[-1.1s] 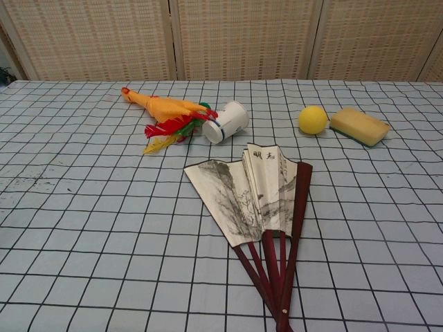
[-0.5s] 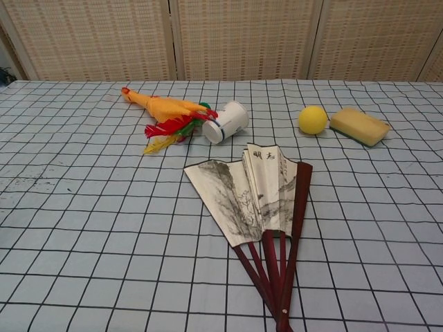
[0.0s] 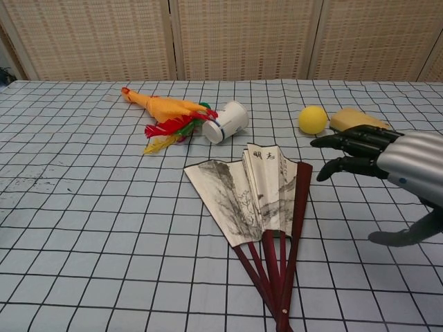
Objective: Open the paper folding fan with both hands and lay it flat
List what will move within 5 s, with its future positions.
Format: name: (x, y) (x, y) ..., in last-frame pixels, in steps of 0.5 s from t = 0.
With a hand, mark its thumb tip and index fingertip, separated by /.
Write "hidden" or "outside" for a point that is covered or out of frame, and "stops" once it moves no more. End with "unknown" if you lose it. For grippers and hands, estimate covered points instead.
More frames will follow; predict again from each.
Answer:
paper folding fan with dark red ribs: (255, 215) (255, 215) (253, 216) (243, 211) (215, 173) (143, 122) (82, 107) (59, 109) (58, 108) (58, 101) (69, 90)
left robot hand: outside outside outside outside outside outside (39, 160)/(39, 136) (66, 158)/(25, 145) (69, 140)/(42, 136) (66, 139)/(42, 130) (56, 136)/(43, 122)
right robot hand: (369, 237)/(318, 179) (325, 237)/(288, 194) (298, 226)/(278, 205) (281, 211)/(273, 204) (253, 165)/(248, 158) (201, 107)/(203, 95) (147, 91)/(151, 76) (105, 92)/(111, 77) (104, 94)/(110, 79) (127, 79)/(130, 68) (173, 59)/(174, 49)

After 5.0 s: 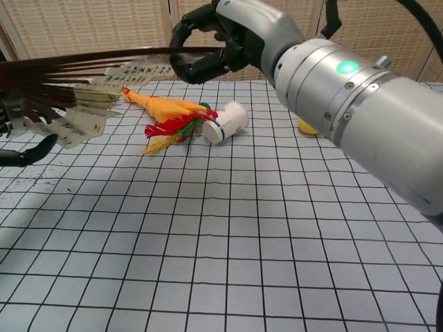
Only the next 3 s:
paper folding fan with dark red ribs: (69, 90) (123, 82) (156, 82) (169, 87) (188, 105) (205, 149) (239, 207)
left robot hand: (56, 136)/(43, 122) (37, 137)/(34, 120) (20, 137)/(21, 113) (18, 134)/(18, 116) (18, 143)/(17, 125) (12, 194)/(28, 139) (21, 192)/(27, 154)
right robot hand: (173, 59)/(174, 49) (232, 49)/(229, 39) (276, 56)/(271, 45) (298, 62)/(295, 53) (317, 82)/(314, 73) (335, 139)/(311, 93) (380, 226)/(331, 154)

